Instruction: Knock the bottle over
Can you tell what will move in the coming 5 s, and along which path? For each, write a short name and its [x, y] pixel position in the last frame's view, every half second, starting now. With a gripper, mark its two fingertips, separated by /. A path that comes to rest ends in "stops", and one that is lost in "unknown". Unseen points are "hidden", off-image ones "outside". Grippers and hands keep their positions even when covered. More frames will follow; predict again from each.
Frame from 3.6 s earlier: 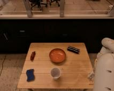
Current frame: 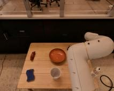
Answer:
white robot gripper: [81, 60]/[89, 62] [79, 58]/[87, 60] [80, 59]/[88, 60] [83, 61]/[91, 63] [84, 64]/[91, 64] [85, 66]/[92, 65] [87, 67]/[95, 68] [89, 69]/[98, 71] [90, 71]/[100, 73] [90, 72]/[100, 75] [91, 73]/[98, 76]

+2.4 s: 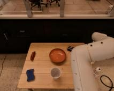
clear plastic bottle with white cap: [95, 73] hidden hidden hidden hidden hidden hidden hidden hidden hidden [72, 84]
white robot gripper: [85, 65]/[92, 65] [86, 67]/[95, 67] [88, 69]/[97, 70] [90, 71]/[100, 73] [90, 72]/[100, 75] [91, 73]/[99, 76] [92, 73]/[97, 76] [93, 73]/[97, 77] [94, 74]/[98, 78] [88, 77]/[91, 82] [71, 81]/[73, 87]

